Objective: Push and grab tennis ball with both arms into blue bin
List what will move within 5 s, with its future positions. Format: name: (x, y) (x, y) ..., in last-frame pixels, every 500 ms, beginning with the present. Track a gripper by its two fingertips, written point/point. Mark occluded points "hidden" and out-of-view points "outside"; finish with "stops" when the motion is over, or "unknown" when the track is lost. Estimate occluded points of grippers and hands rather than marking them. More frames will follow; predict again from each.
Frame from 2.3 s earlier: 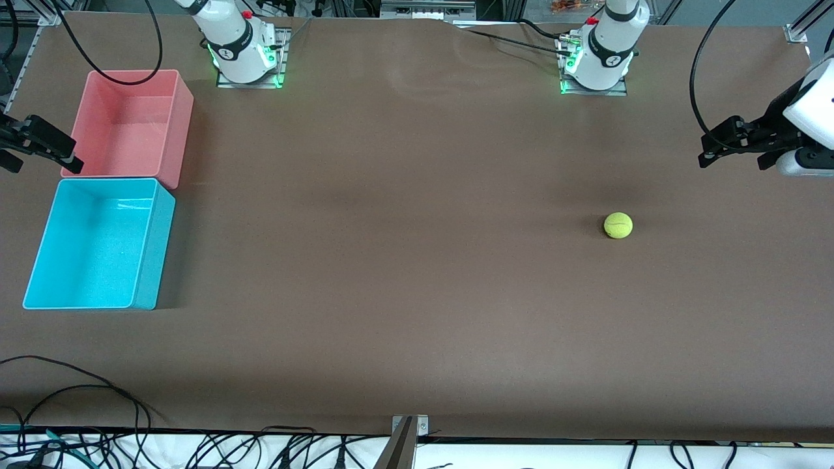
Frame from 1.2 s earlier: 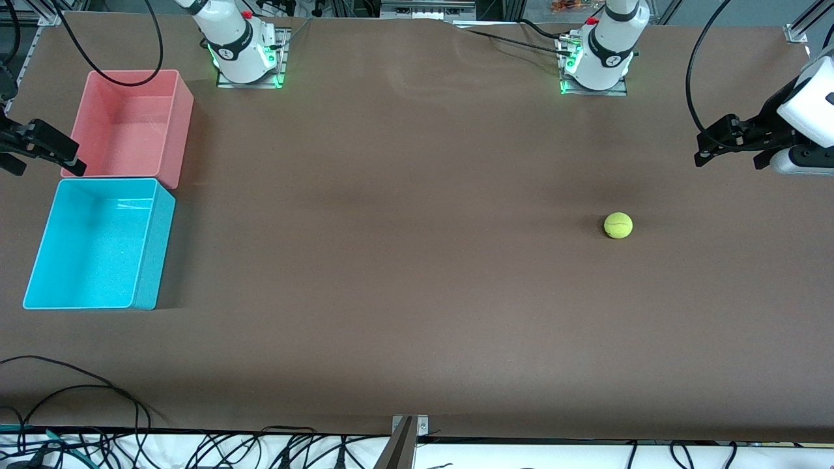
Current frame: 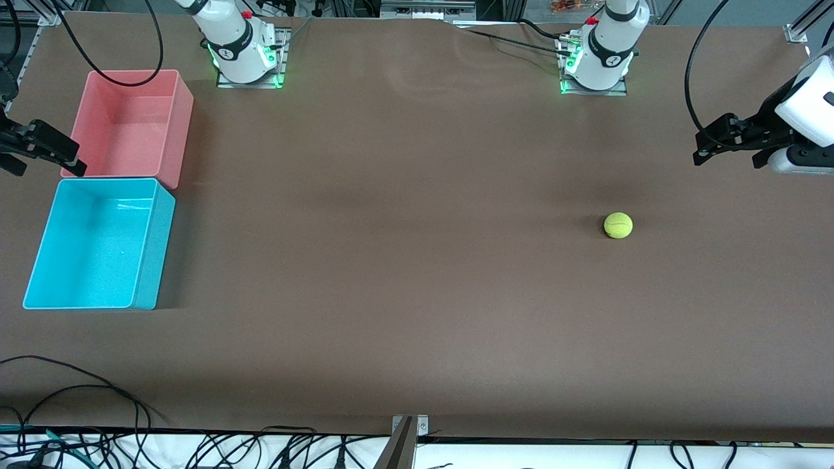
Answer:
robot's left gripper: (698, 159)/(752, 162) (697, 158)/(752, 161) (697, 158)/(751, 161) (697, 158)/(751, 161) (697, 157)/(751, 160) (696, 157)/(750, 160) (696, 156)/(750, 159) (691, 161)/(743, 162) (692, 183)/(740, 182) (683, 189)/(728, 188) (669, 203)/(711, 202)

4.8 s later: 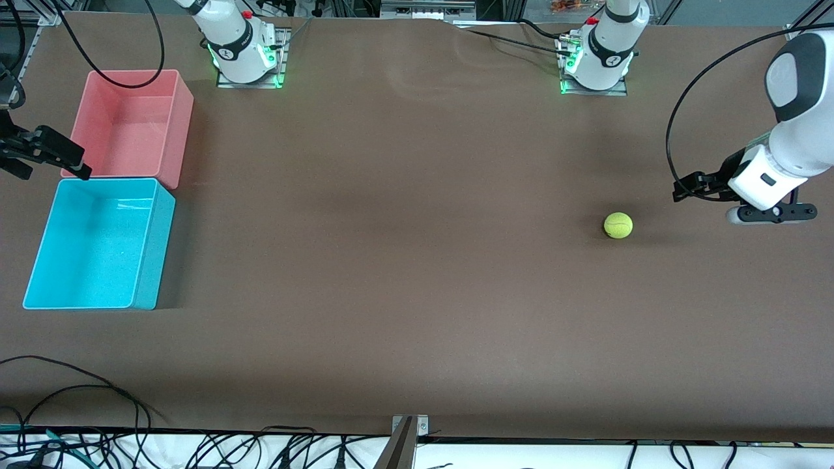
yellow tennis ball: (618, 225) (618, 225) (618, 225) (618, 225) (618, 225) (618, 225) (618, 225) (618, 225) (618, 225) (618, 225) (593, 217)
robot's left gripper: (676, 196)/(718, 195) (658, 211)/(697, 210) (657, 217)/(677, 216) (660, 221)/(660, 221) (654, 222)/(654, 222) (657, 224)/(657, 224) (656, 228)/(656, 229) (653, 234)/(653, 235) (650, 233)/(650, 233) (646, 235)/(646, 235) (631, 234)/(631, 235)

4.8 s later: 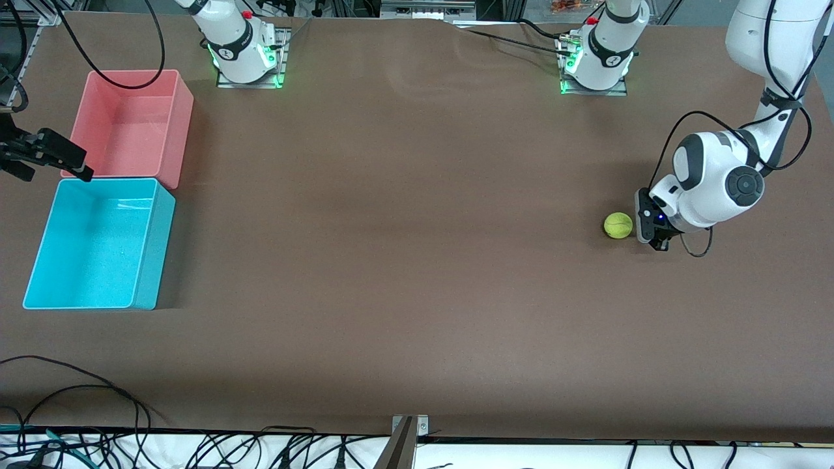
yellow tennis ball: (618, 225) (558, 205) (492, 183) (424, 161) (369, 144) (322, 133) (288, 125) (276, 118) stops
robot's left gripper: (641, 234)/(641, 235) (581, 232)/(581, 233) (574, 232)/(574, 232) (574, 232)/(574, 232) (581, 233)/(582, 237) (600, 227)/(613, 252) (628, 216)/(649, 248) (639, 212)/(663, 244) (646, 209)/(672, 241) (644, 202)/(669, 234) (645, 197)/(670, 230)
robot's right gripper: (33, 176)/(88, 177) (34, 176)/(88, 177) (34, 176)/(88, 177) (69, 177)/(117, 177) (113, 177)/(155, 176) (158, 171)/(193, 170) (207, 167)/(241, 165) (236, 158)/(266, 154) (242, 140)/(270, 136) (246, 131)/(274, 130) (253, 127)/(281, 127)

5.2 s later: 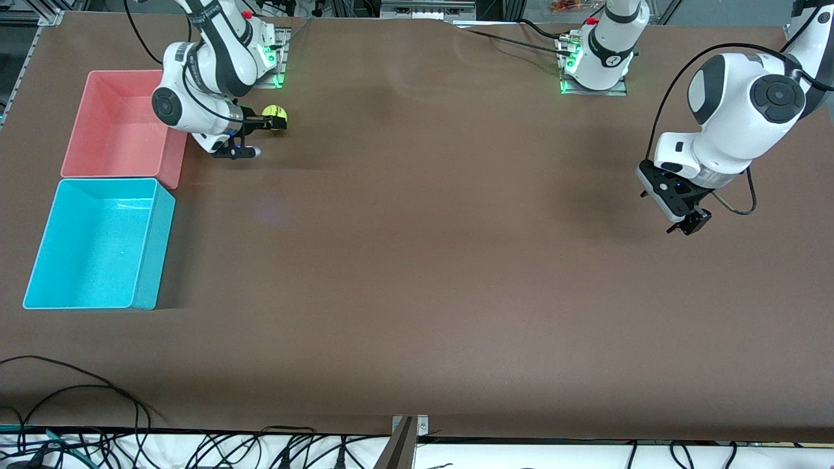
yellow tennis ball: (274, 117) (278, 116) (281, 117) (282, 118) (281, 124) (270, 138) (208, 165) (139, 189) (98, 215) (94, 222) (98, 225)
robot's left gripper: (646, 197)/(671, 229) (648, 197)/(673, 229) (649, 196)/(673, 229) (649, 196)/(674, 229) (653, 196)/(679, 228) (678, 175)/(716, 204) (707, 136)/(756, 161) (732, 90)/(787, 112) (722, 94)/(774, 112) (723, 128)/(778, 140) (706, 139)/(761, 150)
robot's right gripper: (256, 126)/(284, 125) (268, 123)/(296, 122) (270, 119)/(297, 118) (276, 119)/(294, 119) (279, 124)/(297, 123) (272, 140)/(290, 139) (205, 167)/(228, 168) (132, 192)/(157, 194) (92, 218)/(116, 220) (90, 226)/(114, 226) (94, 225)/(116, 224)

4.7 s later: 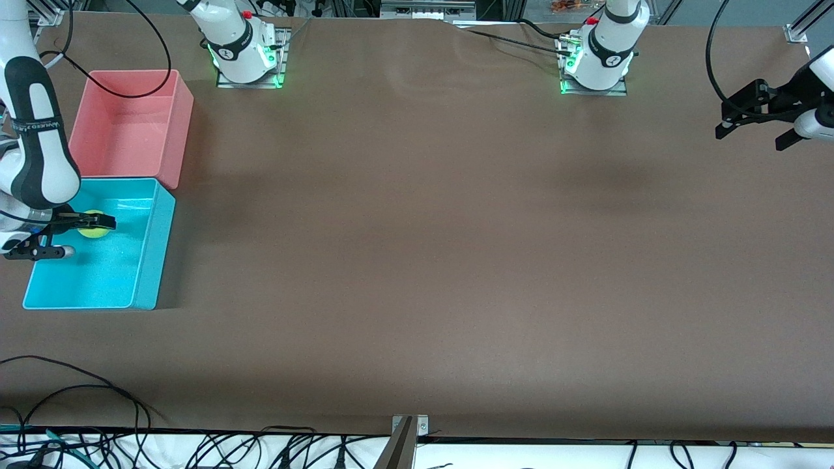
yellow tennis ball: (94, 224) (100, 225) (107, 226) stops
robot's left gripper: (718, 133)/(774, 144) (700, 151)/(753, 161) (700, 155)/(753, 164) (695, 154)/(748, 164) (695, 154)/(748, 164) (693, 152)/(747, 162) (694, 152)/(747, 162) (694, 152)/(747, 162) (689, 151)/(742, 161) stops
robot's right gripper: (91, 226)/(114, 226) (94, 225)/(117, 224) (87, 225)/(120, 222) (73, 231)/(107, 227) (44, 238)/(83, 231) (29, 244)/(75, 232) (18, 241)/(72, 223) outside/(62, 192) (13, 167)/(73, 163) (12, 154)/(61, 162) (19, 155)/(69, 160)

